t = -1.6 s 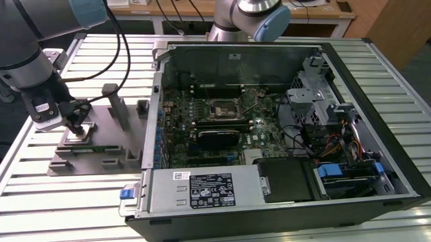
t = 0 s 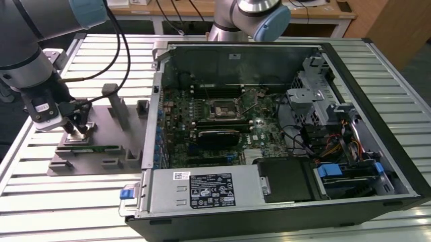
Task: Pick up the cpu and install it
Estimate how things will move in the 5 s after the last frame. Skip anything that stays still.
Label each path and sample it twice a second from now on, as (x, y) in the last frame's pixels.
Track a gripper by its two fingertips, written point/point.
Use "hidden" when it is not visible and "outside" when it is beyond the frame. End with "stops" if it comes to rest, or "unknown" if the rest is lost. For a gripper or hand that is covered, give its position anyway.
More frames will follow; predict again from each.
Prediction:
gripper: (87, 132)/(78, 132) (90, 132)/(74, 132) (94, 132)/(69, 131) (94, 132)/(70, 132) (95, 132)/(70, 132) (95, 133)/(71, 133) (96, 133)/(71, 134) (96, 133)/(71, 134) (96, 134)/(72, 134) (93, 134)/(75, 135) (93, 134)/(75, 135)

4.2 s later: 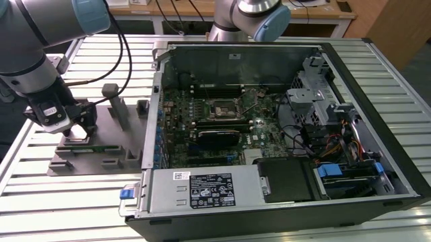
silver square CPU: (79, 133) (79, 133) (79, 133) (77, 131) (76, 129) (74, 127) (72, 125) (70, 122) (68, 119) (66, 116) (64, 112)
gripper: (95, 134)/(72, 134) (93, 134)/(75, 135) (93, 134)/(75, 135) (93, 134)/(75, 134) (92, 132)/(73, 133) (90, 130)/(72, 131) (89, 127)/(70, 128) (87, 125)/(68, 125) (86, 123)/(66, 124) (84, 120)/(64, 121) (82, 117)/(62, 117)

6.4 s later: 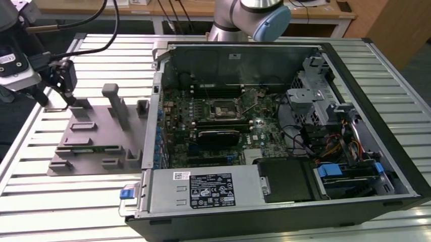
silver square CPU: (56, 102) (54, 99) (52, 96) (49, 93) (47, 90) (45, 86) (43, 83) (41, 80) (39, 78) stops
gripper: (76, 107)/(55, 107) (74, 104)/(53, 105) (73, 101)/(51, 102) (71, 98)/(49, 99) (69, 95)/(47, 96) (68, 92)/(45, 93) (66, 89)/(42, 90) (64, 86)/(40, 87) (62, 83)/(38, 84) stops

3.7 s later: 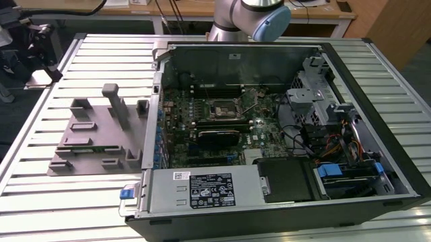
silver square CPU: (40, 79) (38, 77) (37, 76) (39, 75) (43, 75) (48, 75) (54, 75) (60, 75) (65, 75) (70, 75) (74, 75)
gripper: (63, 85)/(39, 86) (61, 82)/(37, 83) (61, 81)/(37, 82) (62, 81)/(38, 82) (66, 81)/(42, 82) (71, 81)/(47, 82) (77, 81)/(53, 82) (82, 81)/(58, 82) (87, 81)/(63, 82) (91, 81)/(67, 82) (95, 81)/(72, 82)

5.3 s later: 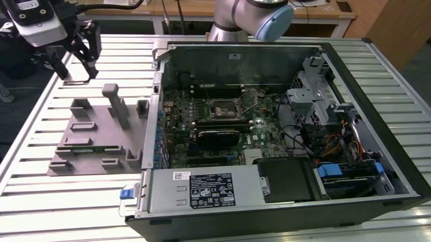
silver square CPU: (77, 75) (82, 75) (89, 75) (95, 75) (100, 75) (108, 75) (115, 75) (123, 75) (131, 75) (139, 75) (147, 75)
gripper: (98, 81)/(75, 82) (103, 81)/(80, 82) (109, 81)/(85, 82) (115, 81)/(91, 82) (121, 81)/(97, 82) (127, 82)/(104, 82) (134, 82)/(110, 82) (140, 82)/(117, 82) (147, 82)/(124, 82) (154, 82)/(131, 82) (163, 82)/(140, 82)

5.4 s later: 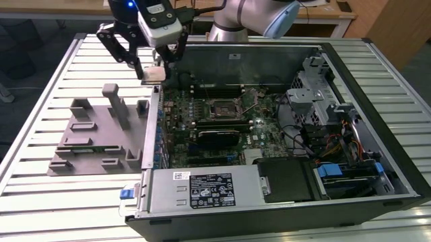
silver square CPU: (154, 75) (164, 75) (174, 75) (185, 75) (195, 75) (203, 75) (208, 77) (211, 80) (213, 83) (215, 87) (216, 89)
gripper: (170, 82)/(147, 82) (180, 82)/(157, 82) (189, 82)/(167, 82) (199, 82)/(177, 82) (208, 82)/(186, 82) (215, 83)/(193, 83) (219, 84)/(197, 84) (222, 87)/(200, 87) (223, 90)/(202, 90) (225, 93)/(204, 93) (226, 96)/(205, 96)

